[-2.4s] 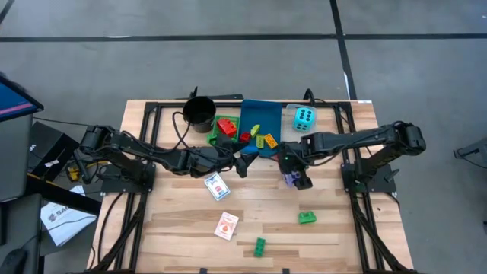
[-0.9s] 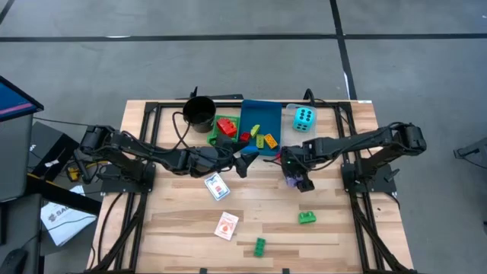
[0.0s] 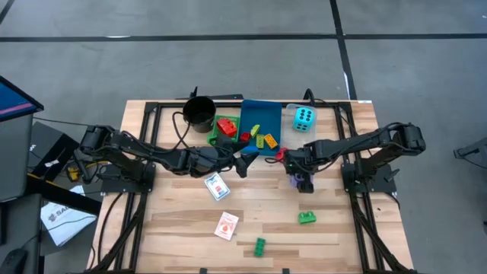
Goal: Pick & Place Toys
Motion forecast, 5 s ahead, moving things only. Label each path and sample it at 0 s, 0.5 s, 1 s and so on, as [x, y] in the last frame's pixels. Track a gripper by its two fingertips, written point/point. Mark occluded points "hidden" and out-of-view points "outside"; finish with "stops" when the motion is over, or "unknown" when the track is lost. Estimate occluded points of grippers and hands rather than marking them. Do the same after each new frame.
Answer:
purple die: [298, 178] [298, 177] [285, 153] [286, 131] [295, 124] [299, 127] [298, 132] [298, 138] stops
robot's left gripper: [249, 143]/[259, 152] [249, 143]/[259, 152] [249, 143]/[259, 152] [245, 139]/[255, 148] [225, 128]/[234, 139] [220, 128]/[230, 140] stops
robot's right gripper: [299, 186]/[299, 168] [296, 184]/[298, 167] [279, 168]/[283, 150] [284, 134]/[296, 118] [288, 118]/[306, 113] [286, 136]/[302, 128] [290, 136]/[307, 128] [287, 136]/[305, 130] [286, 138]/[305, 132] [290, 130]/[309, 125] [266, 148]/[280, 133]

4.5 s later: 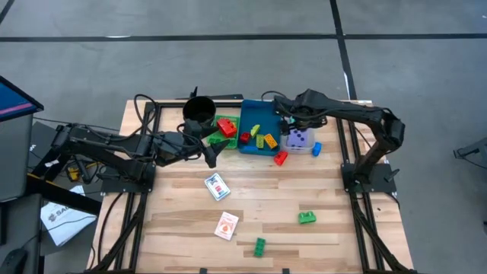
robot's left gripper: [220, 128]/[230, 140] [219, 127]/[229, 138] [218, 126]/[229, 137] [216, 158]/[227, 166] [203, 167]/[212, 179] [198, 178]/[203, 189] [205, 174]/[210, 182] [207, 176]/[212, 183] [208, 178]/[211, 183] [210, 180]/[210, 180] [208, 173]/[208, 173]
robot's right gripper: [290, 130]/[309, 125] [266, 148]/[280, 133] [287, 187]/[298, 168] [289, 196]/[302, 178] [265, 191]/[280, 179] [235, 201]/[249, 191] stops

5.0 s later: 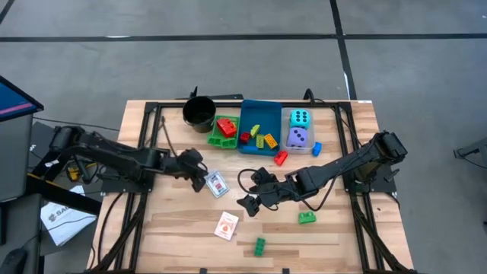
blue card deck: [217, 184] [208, 157] [207, 131] [198, 110] [196, 105] [198, 108] [199, 108] [205, 116] [208, 117] stops
robot's left gripper: [208, 173]/[208, 173] [206, 156]/[206, 156] [205, 132]/[205, 132] [195, 109]/[195, 109] [190, 102]/[190, 102] [194, 106]/[194, 106] [196, 107]/[196, 107] [193, 104]/[194, 105] [191, 104]/[197, 106] [202, 118]/[205, 122] [218, 162]/[218, 169]
robot's right gripper: [237, 201]/[249, 190] [237, 199]/[248, 188] [236, 198]/[248, 187] [236, 197]/[248, 186] [236, 195]/[247, 184] [236, 194]/[247, 182] [236, 195]/[247, 183] [236, 195]/[247, 183] [239, 191]/[250, 177] [265, 164]/[276, 149] [268, 167]/[279, 152]

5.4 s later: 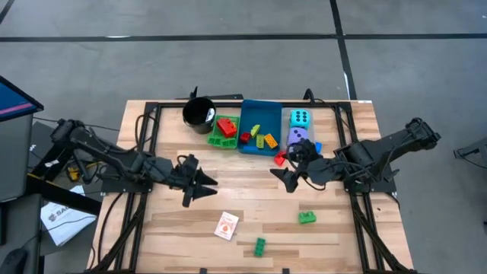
robot's left gripper: [218, 183]/[218, 191] [219, 201]/[219, 208] [218, 216]/[220, 223] [216, 218]/[221, 226] [224, 225]/[230, 230] [220, 229]/[231, 235] [216, 232]/[228, 238] [217, 229]/[229, 235] [219, 231]/[231, 236] [226, 230]/[238, 235] [220, 230]/[232, 235]
robot's right gripper: [270, 171]/[282, 157] [276, 190]/[284, 172] [275, 191]/[284, 175] [261, 199]/[272, 186] [263, 204]/[271, 185] [271, 199]/[277, 179] [278, 207]/[282, 185] [277, 204]/[281, 183] stops

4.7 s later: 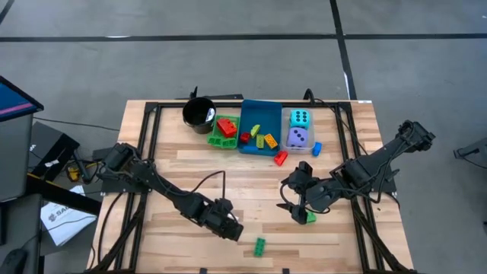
red card deck: [226, 226] [226, 226] [226, 226] [226, 226] [226, 226] [224, 224] [221, 223] [218, 220] [216, 217] stops
robot's left gripper: [225, 229]/[237, 234] [216, 229]/[228, 235] [215, 227]/[225, 232] [215, 227]/[223, 231] [214, 228]/[222, 232] [212, 227]/[221, 232] [211, 224]/[219, 230] [198, 216]/[206, 223] [206, 213]/[212, 221] [208, 215]/[213, 223] [209, 216]/[214, 224]
robot's right gripper: [277, 205]/[281, 183] [276, 202]/[280, 181] [275, 202]/[280, 181] [267, 209]/[269, 187] [262, 228]/[264, 211] [253, 234]/[252, 218] [248, 222]/[244, 203] [244, 220]/[240, 202] [243, 220]/[238, 203] [228, 232]/[222, 215] [228, 227]/[224, 210]

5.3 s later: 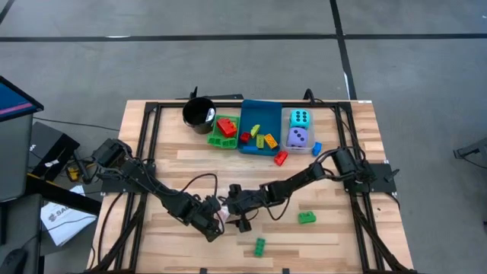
robot's right gripper: [225, 222]/[222, 205] [227, 226]/[224, 209] [229, 240]/[225, 222] [222, 231]/[218, 212] [223, 225]/[220, 208] [224, 223]/[222, 206] [225, 227]/[223, 209] [227, 230]/[223, 210] [224, 224]/[222, 204] stops

